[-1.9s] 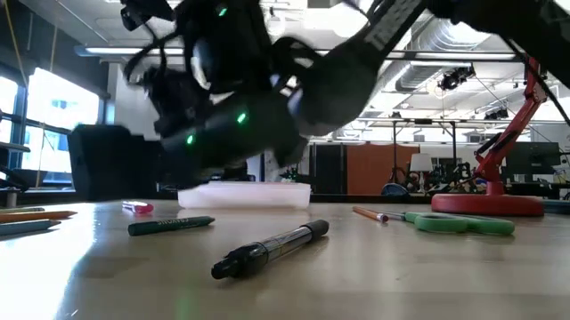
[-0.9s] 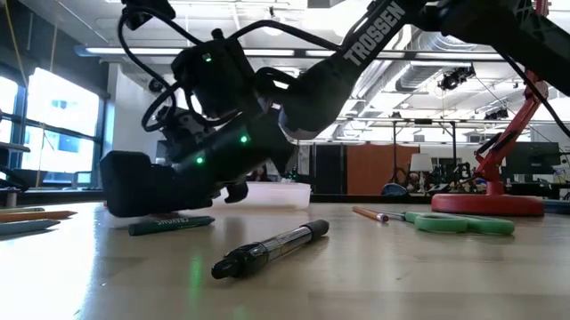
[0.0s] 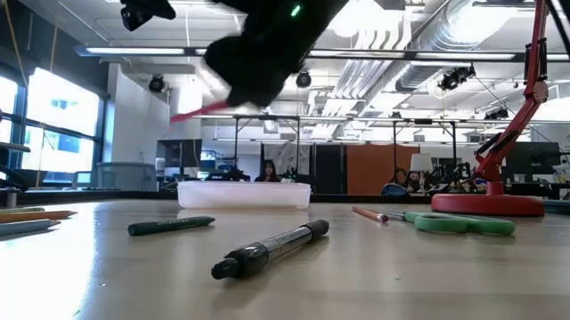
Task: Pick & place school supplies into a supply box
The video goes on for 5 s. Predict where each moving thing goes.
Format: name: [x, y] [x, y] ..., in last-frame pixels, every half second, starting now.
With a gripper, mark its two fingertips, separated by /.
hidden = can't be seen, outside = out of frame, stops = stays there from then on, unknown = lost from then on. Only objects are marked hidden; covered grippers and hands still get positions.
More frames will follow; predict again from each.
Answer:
pink pen: [208, 109] [239, 171] hidden hidden hidden hidden hidden hidden hidden hidden hidden
robot's right gripper: [237, 100]/[239, 98] [266, 155]/[267, 153] [266, 166]/[271, 162] [337, 103]/[338, 99] [388, 58]/[390, 55] [489, 128]/[487, 124] [453, 177]/[454, 177] [442, 210]/[443, 209] [435, 211]/[437, 210] [442, 235]/[442, 231] [445, 238]/[448, 235]

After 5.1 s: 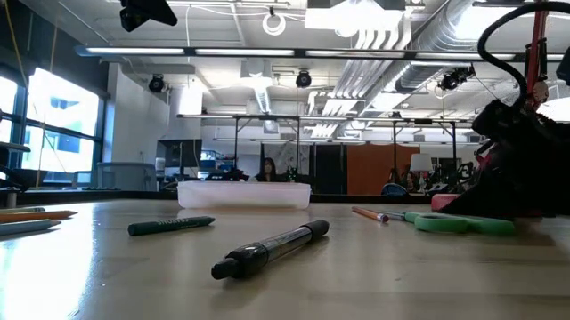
olive green crayon: [20, 211] [20, 211] [20, 211] [20, 211] [20, 211] [20, 211] [20, 211] [20, 211] [20, 211] [22, 211] [39, 202]
dark crayon: hidden hidden [359, 141] [270, 142] [253, 183] hidden hidden hidden hidden hidden hidden
robot's left gripper: [175, 26]/[176, 22] [175, 25]/[176, 22] [184, 21]/[185, 18] [192, 27]/[193, 23] [195, 34]/[196, 31] [144, 65]/[145, 61] [79, 79]/[80, 74] [15, 143]/[17, 141] [18, 158]/[27, 155] [21, 211]/[34, 212] [36, 224]/[44, 224]
robot's right gripper: [446, 239]/[448, 235] [439, 231]/[440, 230] [324, 110]/[324, 110] [252, 169]/[252, 169] [241, 184]/[243, 182] [236, 149]/[239, 148] [248, 139]/[250, 139] [250, 142]/[252, 142] stops

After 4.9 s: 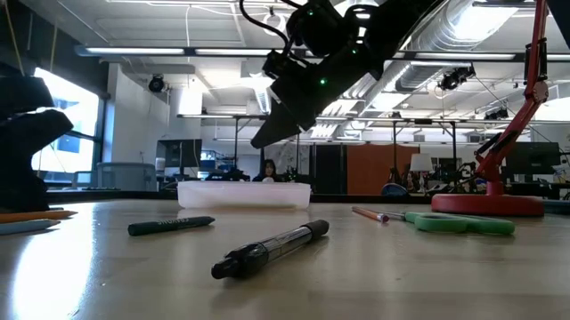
olive green crayon: [32, 211] [72, 168] [195, 133] [233, 163] hidden hidden hidden hidden hidden hidden hidden
orange pencil: [28, 216] [28, 216] [28, 216] [28, 216] [28, 216] [28, 216] [28, 216] [28, 216] [28, 216] [33, 216] [43, 216]
robot's left gripper: [35, 223]/[44, 224] [96, 156]/[103, 155] [211, 133]/[215, 132] [248, 176]/[251, 176] [243, 183]/[252, 183] [208, 102]/[212, 100] [144, 73]/[147, 67] [73, 79]/[75, 70] [4, 156]/[8, 157] [7, 219]/[16, 219] [64, 221]/[67, 220]
robot's right gripper: [252, 145]/[254, 145] [253, 129]/[256, 129] [301, 84]/[301, 85] [312, 80]/[313, 82] [312, 80]/[313, 82] [312, 89]/[312, 90] [288, 54]/[284, 59] [245, 98]/[242, 99] [247, 100]/[245, 102] [247, 99]/[245, 103] [245, 95]/[243, 98]

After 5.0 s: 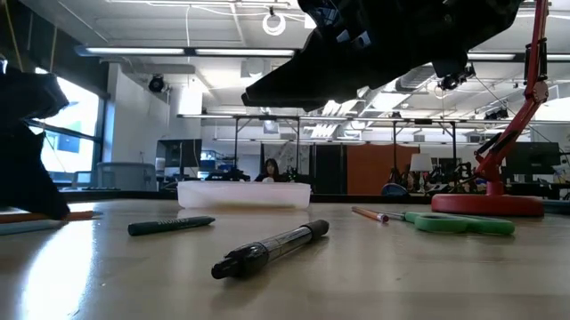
orange pencil: [43, 216] [64, 215] [75, 215] [77, 214] [78, 214] [79, 214] [79, 214] [79, 214] [88, 181] [96, 148] [158, 123]
robot's left gripper: [64, 221]/[67, 220] [107, 211]/[110, 210] [144, 212]/[152, 211] [146, 223]/[158, 221] [146, 221]/[156, 221] [151, 225]/[160, 226] [150, 228]/[155, 228] [154, 228]/[161, 228] [156, 227]/[159, 228] [177, 196]/[179, 196] [240, 147]/[241, 147]
robot's right gripper: [245, 95]/[243, 98] [245, 95]/[243, 98] [245, 96]/[243, 99] [247, 100]/[245, 103] [248, 102]/[246, 104] [256, 119]/[254, 122] [256, 119]/[254, 122] [255, 122]/[254, 123] [256, 124]/[255, 125] [255, 113]/[253, 116] [264, 106]/[261, 111]

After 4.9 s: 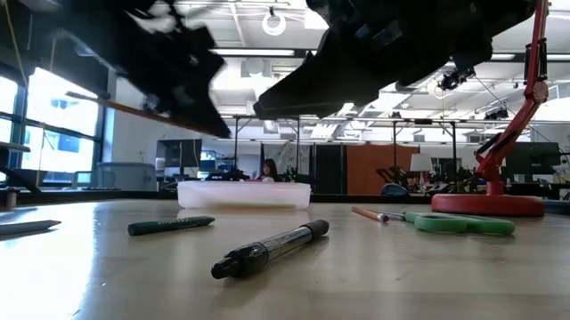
orange pencil: [142, 114] [219, 159] [235, 184] hidden hidden hidden hidden hidden hidden hidden hidden
robot's left gripper: [228, 137]/[230, 137] [272, 173]/[273, 173] [287, 178]/[291, 178] [295, 125]/[299, 123] [287, 48]/[289, 44] [277, 38]/[278, 34] [275, 41]/[277, 37] [275, 41]/[277, 38] stops
robot's right gripper: [259, 105]/[256, 109] [285, 121]/[280, 125] [295, 158]/[297, 158] [337, 167]/[345, 167] [337, 207]/[346, 207] [336, 204]/[345, 204] [348, 198]/[357, 198] [354, 216]/[363, 216] [339, 178]/[348, 179] [376, 192]/[385, 193] [378, 206]/[388, 206]

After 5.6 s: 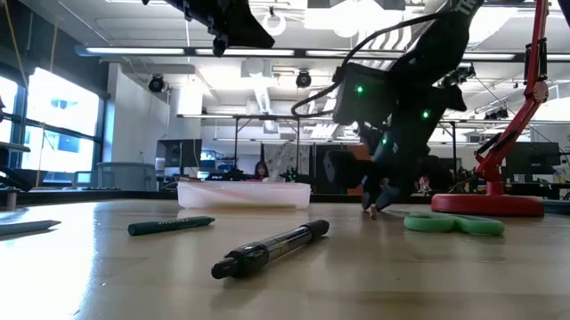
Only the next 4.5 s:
orange pencil with eraser: [371, 212] [363, 212] [364, 213] [375, 213] [361, 170] [309, 147] [252, 159] [240, 174] [239, 188] [239, 189]
green scissors: [447, 223] [447, 223] [447, 223] [443, 222] [457, 223] [471, 224] stops
robot's left gripper: [271, 49]/[273, 46] [269, 52]/[271, 50] [269, 52]/[271, 50] [268, 54]/[270, 51] [257, 16]/[258, 14] [227, 10]/[228, 2] [227, 15]/[228, 7] stops
robot's right gripper: [365, 222]/[374, 222] [342, 218]/[350, 218] [342, 226]/[351, 226] [345, 227]/[346, 227] [329, 188]/[330, 188] [254, 111]/[254, 111] [214, 167]/[214, 167] [210, 176]/[210, 176] [203, 172]/[205, 170] [203, 178]/[203, 173]

